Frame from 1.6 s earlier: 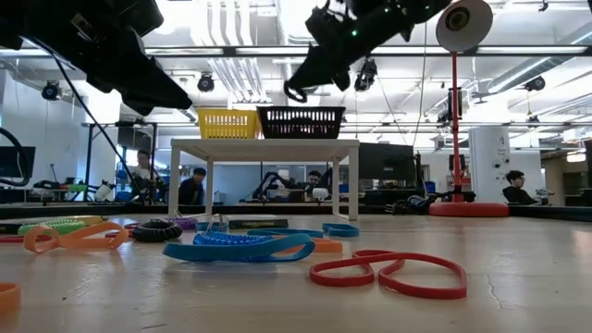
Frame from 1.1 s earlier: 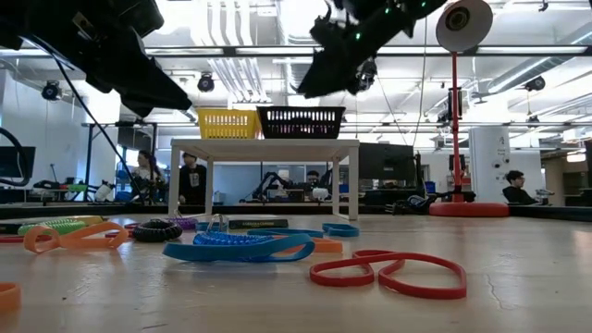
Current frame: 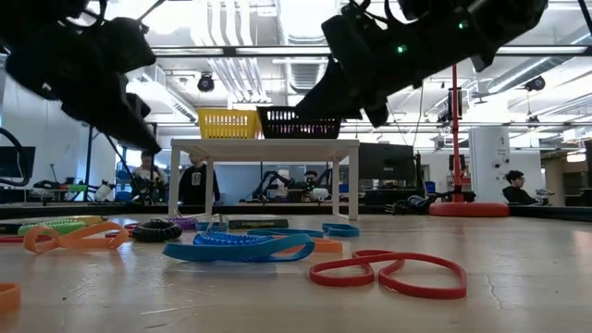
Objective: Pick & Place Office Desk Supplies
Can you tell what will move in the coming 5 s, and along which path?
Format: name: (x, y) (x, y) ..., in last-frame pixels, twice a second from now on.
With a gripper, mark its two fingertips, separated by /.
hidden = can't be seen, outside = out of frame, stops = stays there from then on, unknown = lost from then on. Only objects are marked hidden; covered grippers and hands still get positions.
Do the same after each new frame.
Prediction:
purple spiral coil bracelet: (180, 224) (180, 224) (180, 224) (182, 217) (198, 170) (231, 96) (242, 98) (257, 106) (275, 70) (303, 109) hidden
robot's left gripper: (159, 152)/(154, 149) (161, 188)/(163, 187) (170, 201)/(169, 197) (186, 228)/(186, 230) (207, 168)/(207, 167) (227, 90)/(228, 90) (238, 94)/(239, 93) (236, 102)/(240, 102) (233, 114)/(240, 110) stops
robot's right gripper: (295, 113)/(300, 117) (293, 112)/(297, 115) (294, 112)/(297, 115) (294, 112)/(297, 115) (284, 101)/(289, 106) (266, 77)/(277, 91) (236, 90)/(249, 96) (266, 111)/(267, 111) (278, 55)/(279, 55) (309, 105)/(312, 105) (311, 66)/(319, 70)

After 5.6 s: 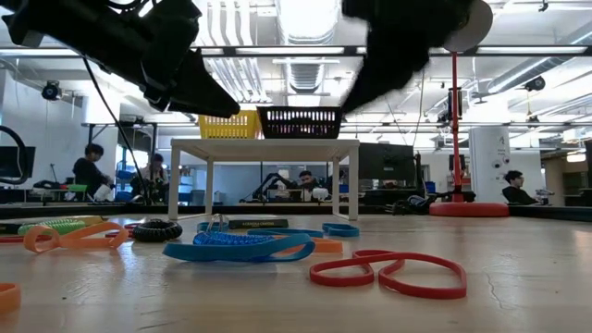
blue rubber band: (340, 230) (339, 228) (342, 230) (337, 179) (327, 101) hidden hidden hidden hidden hidden hidden
robot's right gripper: (343, 113)/(343, 117) (353, 230)/(354, 221) (338, 241)/(335, 238) (344, 196)/(344, 196) (314, 51)/(314, 51) (304, 82)/(304, 82) (314, 114)/(317, 114) (310, 78)/(315, 80) (344, 86)/(342, 89) (344, 210)/(332, 206) (321, 242)/(308, 239)

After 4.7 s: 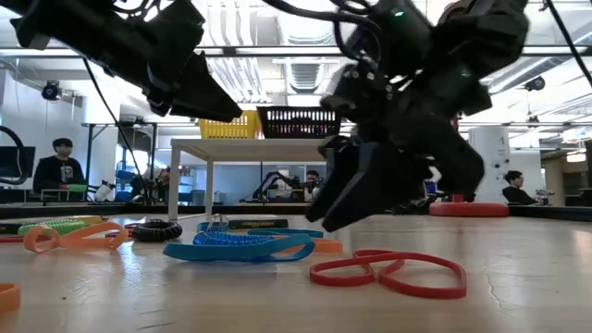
blue rubber band: (285, 234) (279, 233) (289, 110) hidden hidden hidden hidden hidden hidden hidden hidden
blue spiral coil keychain: (233, 244) (233, 244) (233, 244) (233, 244) (233, 244) (233, 244) (233, 244) (233, 244) (233, 244) (233, 244) (223, 212)
robot's left gripper: (234, 118)/(242, 114) (232, 123)/(239, 117) (231, 124)/(239, 118) (232, 122)/(239, 118) (232, 122)/(239, 118) (232, 124)/(239, 120) (231, 124)/(239, 120) (232, 124)/(239, 118) (224, 120)/(228, 107) (173, 81)/(172, 54) (157, 88)/(156, 61)
robot's right gripper: (325, 226)/(309, 218) (318, 240)/(313, 238) (318, 127)/(318, 127) (316, 61)/(316, 61) (295, 116)/(296, 116) (285, 114)/(291, 115) (286, 41)/(290, 49) outside/(322, 4) (304, 101)/(287, 118) (242, 201)/(224, 202) (224, 218)/(221, 217)

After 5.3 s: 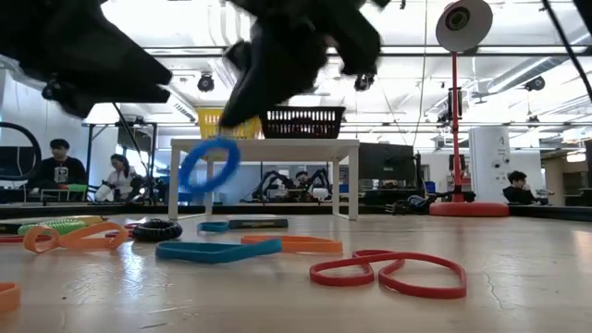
blue spiral coil keychain: (209, 165) (247, 149) (284, 133) (294, 129) stops
black spiral coil bracelet: (157, 231) (157, 231) (157, 231) (157, 231) (157, 231) (157, 231) (157, 231) (157, 231) (179, 204) (205, 170) (221, 136)
robot's left gripper: (170, 94)/(170, 77) (209, 99)/(214, 98) (212, 106)/(216, 102) (212, 107)/(216, 102) (213, 107)/(213, 99) (154, 194)/(139, 194) (168, 206)/(155, 206) (167, 207)/(157, 206) (178, 236)/(169, 238) (198, 166)/(198, 166) (222, 114)/(222, 113)
robot's right gripper: (230, 123)/(230, 123) (301, 47)/(301, 47) (296, 93)/(297, 93) (294, 78)/(300, 80) (313, 57)/(314, 63) (274, 97)/(278, 104) (262, 96)/(265, 102) (262, 95)/(264, 100) (262, 96)/(264, 100) (262, 96)/(264, 101) (261, 96)/(270, 108)

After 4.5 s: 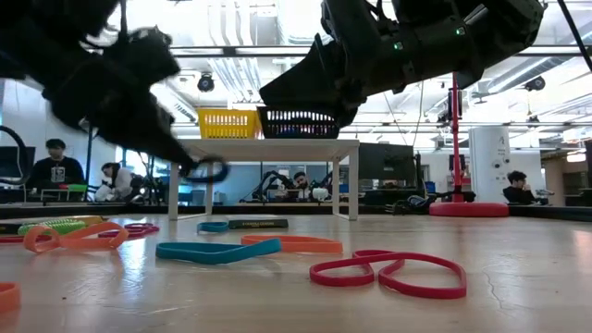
black spiral coil bracelet: (205, 170) (221, 136) (236, 102) (237, 103) (239, 104) (291, 54) (315, 108) hidden hidden hidden hidden
robot's left gripper: (198, 166)/(198, 166) (222, 114)/(222, 113) (226, 105)/(226, 104) (227, 103)/(227, 102) (227, 102)/(228, 100) (223, 115)/(223, 104) (222, 118)/(222, 107) (221, 119)/(222, 108) (218, 124)/(219, 111) (199, 191)/(202, 188) (203, 217)/(203, 217)
robot's right gripper: (262, 96)/(264, 101) (261, 96)/(270, 108) (258, 93)/(267, 107) (252, 96)/(260, 106) (257, 105)/(257, 106) (302, 47)/(303, 47) (319, 102)/(321, 102) (317, 81)/(325, 83) (302, 44)/(306, 51) (298, 159)/(305, 163) (265, 213)/(265, 213)

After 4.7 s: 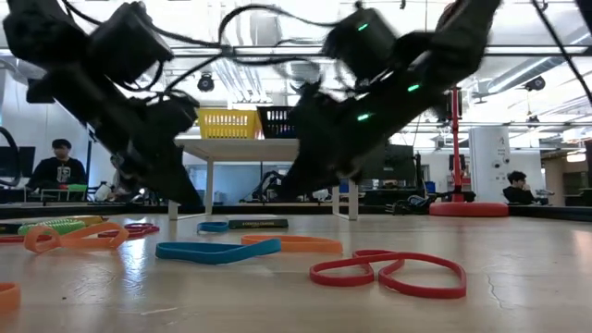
yellow and green crayon box: (258, 224) (272, 224) (287, 225) (293, 225) (292, 224) (290, 224) (290, 218) (300, 212) (330, 229) (331, 228) (337, 228)
robot's left gripper: (200, 208)/(201, 208) (204, 214)/(205, 213) (223, 182)/(223, 182) (240, 213)/(241, 213) (251, 231)/(251, 231) (256, 234)/(256, 233) (246, 217)/(247, 217) (239, 202)/(242, 198) (248, 197)/(258, 179) (263, 211)/(274, 199) (272, 223)/(277, 214)
robot's right gripper: (278, 194)/(282, 195) (277, 214)/(277, 214) (321, 190)/(321, 191) (321, 202)/(326, 207) (313, 214)/(325, 230) (298, 229)/(306, 239) (309, 218)/(309, 218) (324, 196)/(324, 196) (337, 173)/(337, 173) (343, 180)/(346, 183) (365, 214)/(373, 225)

